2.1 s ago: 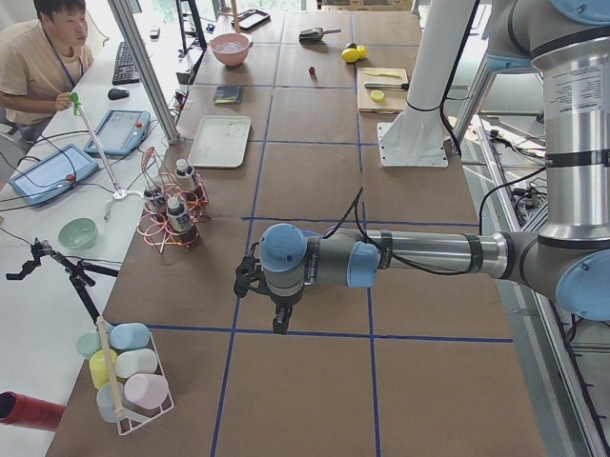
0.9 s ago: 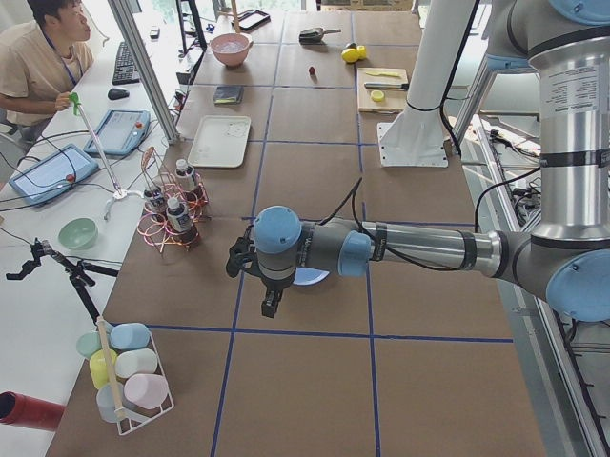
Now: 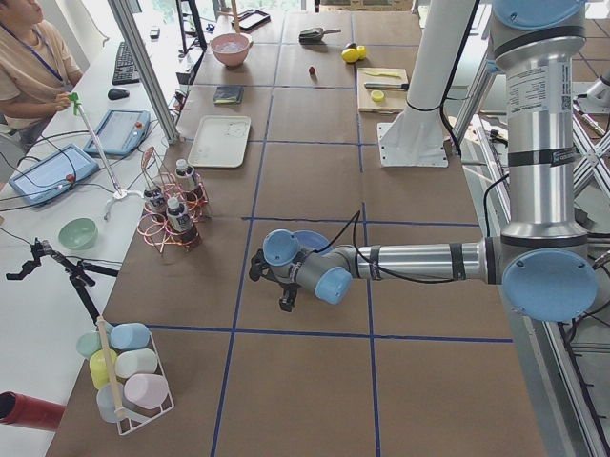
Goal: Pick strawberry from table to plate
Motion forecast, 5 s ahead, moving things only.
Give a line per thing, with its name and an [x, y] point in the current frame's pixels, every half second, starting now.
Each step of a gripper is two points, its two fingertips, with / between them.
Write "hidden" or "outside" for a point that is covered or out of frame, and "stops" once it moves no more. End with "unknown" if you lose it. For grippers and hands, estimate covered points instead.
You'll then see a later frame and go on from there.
blue plate: [303, 257] [303, 257] [302, 247] [301, 227] [300, 207] [301, 184] [304, 159] [306, 136] stops
left gripper: [285, 310]/[288, 303] [284, 307]/[287, 299] [283, 292]/[286, 285] [282, 266]/[284, 260] [281, 240]/[283, 235] [285, 211]/[286, 206] [291, 181]/[292, 177] [296, 152]/[297, 148] [296, 151]/[298, 147] [298, 146]/[300, 141] [299, 143]/[301, 138]
right gripper: [317, 10]/[317, 8] [317, 14]/[317, 11] [317, 16]/[317, 13] [317, 16]/[317, 13] [317, 17]/[317, 14] [317, 17]/[317, 14] [317, 17]/[317, 14] [317, 17]/[317, 14] [317, 21]/[317, 18] [317, 42]/[317, 39] [317, 62]/[317, 59]

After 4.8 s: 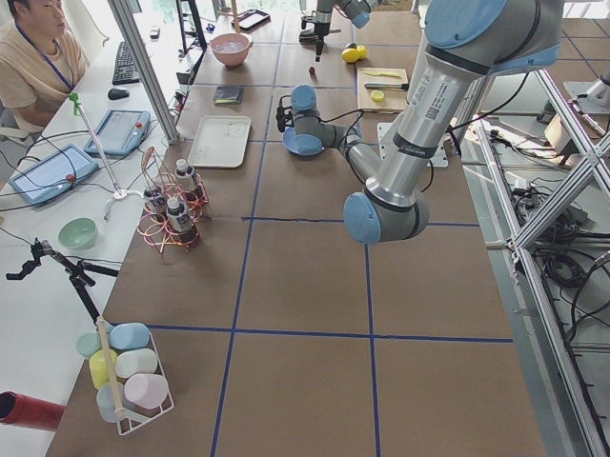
left gripper: [299, 143]/[301, 138] [299, 143]/[301, 138] [299, 143]/[301, 138] [299, 143]/[301, 138] [300, 141]/[302, 136] [304, 144]/[306, 139] [306, 146]/[308, 141] [306, 148]/[307, 144] [305, 150]/[307, 146] [301, 168]/[303, 163] [294, 197]/[297, 192]
right gripper: [317, 61]/[317, 58] [315, 65]/[316, 62] [314, 68]/[314, 66] [312, 72]/[313, 69] [310, 72]/[311, 69] [314, 93]/[315, 90] [317, 111]/[318, 108] [313, 121]/[315, 118] [310, 131]/[312, 127] [307, 115]/[309, 111] [305, 78]/[306, 75]

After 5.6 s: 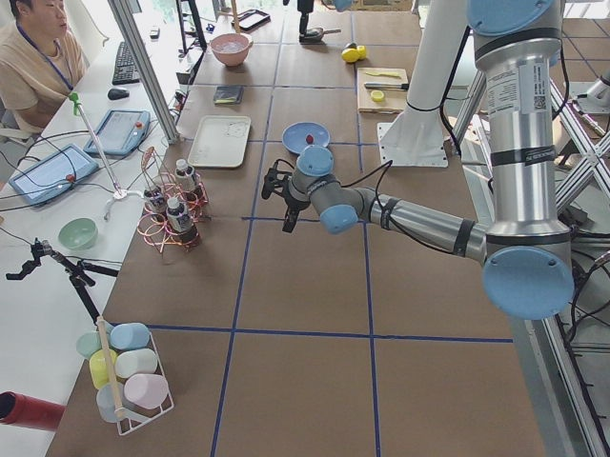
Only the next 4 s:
left gripper: [286, 232]/[289, 227] [277, 282]/[281, 275] [275, 317]/[278, 310] [277, 330]/[279, 322] [281, 328]/[283, 321] [284, 327]/[286, 319] [283, 325]/[285, 318] stops
right gripper: [302, 35]/[303, 32] [306, 16]/[307, 13] [311, 9]/[311, 6] outside outside outside outside outside outside

